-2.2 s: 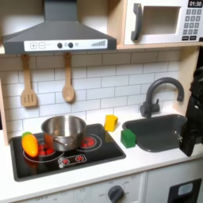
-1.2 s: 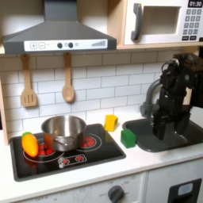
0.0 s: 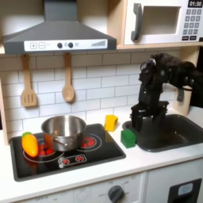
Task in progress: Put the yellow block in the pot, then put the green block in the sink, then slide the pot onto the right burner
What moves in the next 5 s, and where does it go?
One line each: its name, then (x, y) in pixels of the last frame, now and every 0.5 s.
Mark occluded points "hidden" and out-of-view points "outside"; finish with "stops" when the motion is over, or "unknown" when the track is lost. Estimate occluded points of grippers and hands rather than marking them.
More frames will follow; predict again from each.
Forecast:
gripper: (148, 124) (138, 124) (130, 119) (122, 113) (122, 113) (121, 112) (120, 112) (117, 112) (118, 116) (117, 114) (116, 114)

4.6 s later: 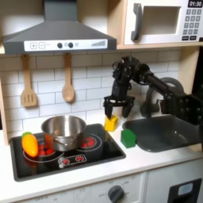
yellow block: (111, 123) (111, 123) (111, 123) (111, 123) (111, 123) (111, 123) (111, 123) (111, 123) (111, 123) (111, 121) (110, 112)
gripper: (116, 113) (116, 114) (113, 115) (111, 115) (111, 115) (111, 117) (110, 121) (111, 125) (111, 125) (111, 123) (110, 111)

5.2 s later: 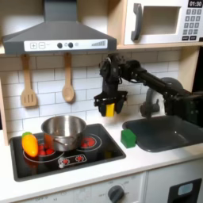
yellow block: (110, 109) (100, 105) (88, 103) (77, 108) (71, 114) (70, 118) (70, 121) (69, 122) (67, 128) (64, 130) (62, 131)
gripper: (109, 109) (100, 108) (89, 102) (76, 109) (69, 113) (69, 119) (69, 122) (69, 123) (67, 128) (66, 127) (66, 125)

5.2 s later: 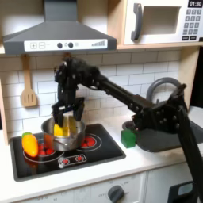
gripper: (68, 118) (84, 110) (102, 110) (113, 113) (119, 116) (128, 119) (130, 123) (128, 128) (131, 131) (132, 136) (131, 141)

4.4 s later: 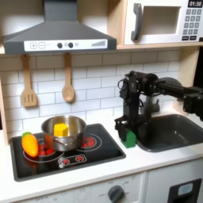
green block: (128, 139) (128, 139) (132, 138) (130, 137) (133, 135) (141, 134) (149, 133) (152, 136) (152, 139) (150, 142) (150, 143)
gripper: (132, 135) (131, 140) (132, 141) (132, 140) (129, 135) (139, 135) (149, 134) (153, 137) (153, 141) (150, 142) (149, 144)

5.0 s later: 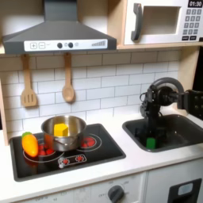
gripper: (149, 144) (150, 145) (152, 137) (152, 125) (142, 113) (125, 105) (108, 103) (97, 108) (93, 110) (88, 115) (84, 116)

